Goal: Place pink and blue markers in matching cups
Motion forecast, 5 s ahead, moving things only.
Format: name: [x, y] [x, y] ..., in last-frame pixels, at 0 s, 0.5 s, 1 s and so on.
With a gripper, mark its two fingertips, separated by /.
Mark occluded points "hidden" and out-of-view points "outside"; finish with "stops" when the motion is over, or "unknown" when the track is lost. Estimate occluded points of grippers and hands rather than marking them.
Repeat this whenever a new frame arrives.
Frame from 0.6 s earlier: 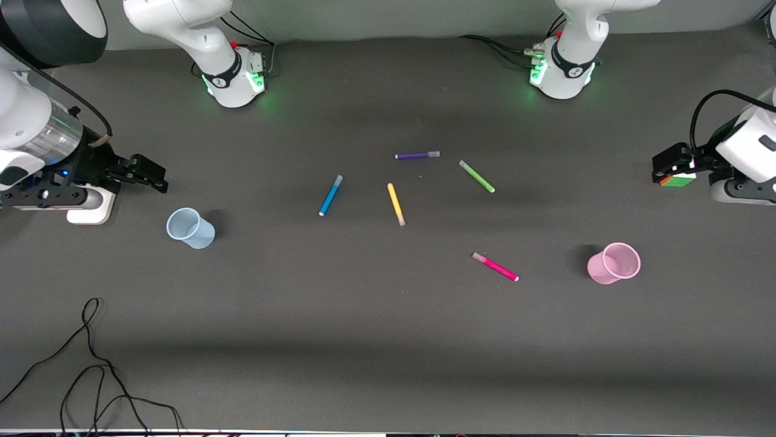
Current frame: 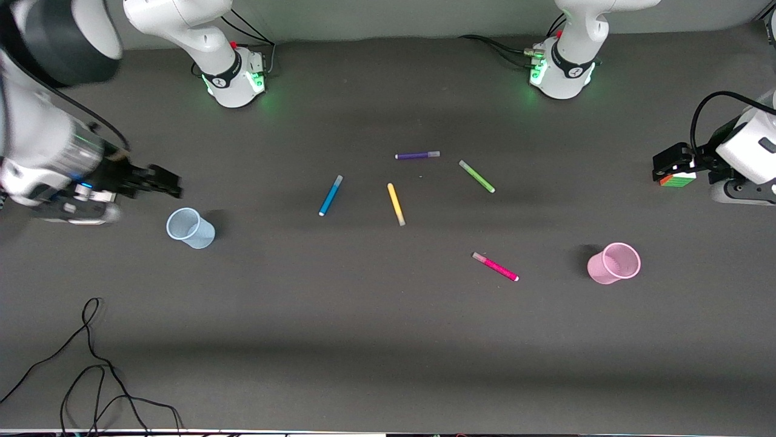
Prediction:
blue marker: [330, 195] [330, 195] [330, 195] [330, 195] [329, 196] [325, 201] [271, 247] [195, 265] [162, 243] [165, 228] [170, 229]
pink marker: [496, 267] [496, 267] [496, 267] [496, 267] [496, 267] [496, 267] [496, 267] [496, 267] [509, 266] [550, 260] [635, 232]
robot's left gripper: [656, 177]/[708, 180] [631, 187]/[679, 181] [549, 226]/[581, 200] [505, 256]/[519, 219] [497, 277]/[508, 243] [478, 274]/[488, 244] [478, 269]/[486, 244] [485, 267]/[488, 256] [487, 268]/[488, 262] [538, 260]/[541, 254] [632, 219]/[639, 215]
robot's right gripper: [137, 194]/[179, 194] [266, 212]/[300, 213] [305, 205]/[335, 210] [306, 204]/[335, 208] [314, 205]/[328, 206] [318, 213]/[324, 214] [268, 260]/[274, 262] [169, 285]/[176, 288] [151, 235]/[157, 237] stops

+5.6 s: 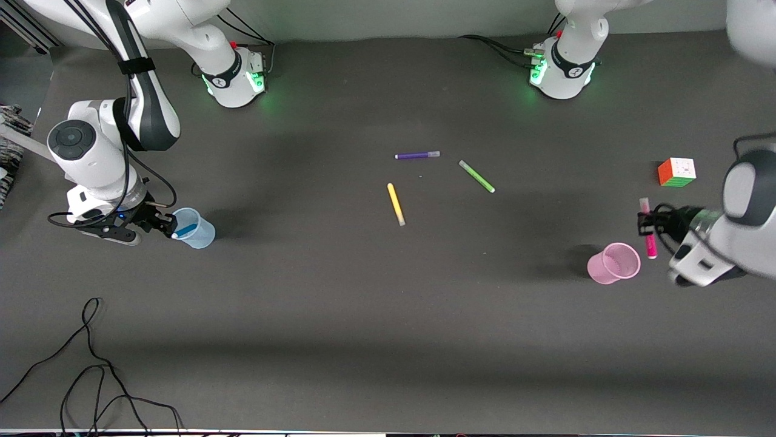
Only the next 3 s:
pink marker: [649, 228] [623, 249] [619, 254] [617, 255] stops
robot's left gripper: [642, 216]/[649, 214] [618, 238]/[625, 237] [613, 242]/[625, 240] [627, 252]/[667, 244] [643, 244]/[688, 236] [656, 216]/[704, 211] [668, 198]/[720, 199]
robot's right gripper: [150, 230]/[169, 235] [141, 227]/[175, 235] [135, 220]/[172, 226] [89, 195]/[135, 195] [83, 190]/[129, 189] [97, 186]/[141, 188] [95, 182]/[138, 184]

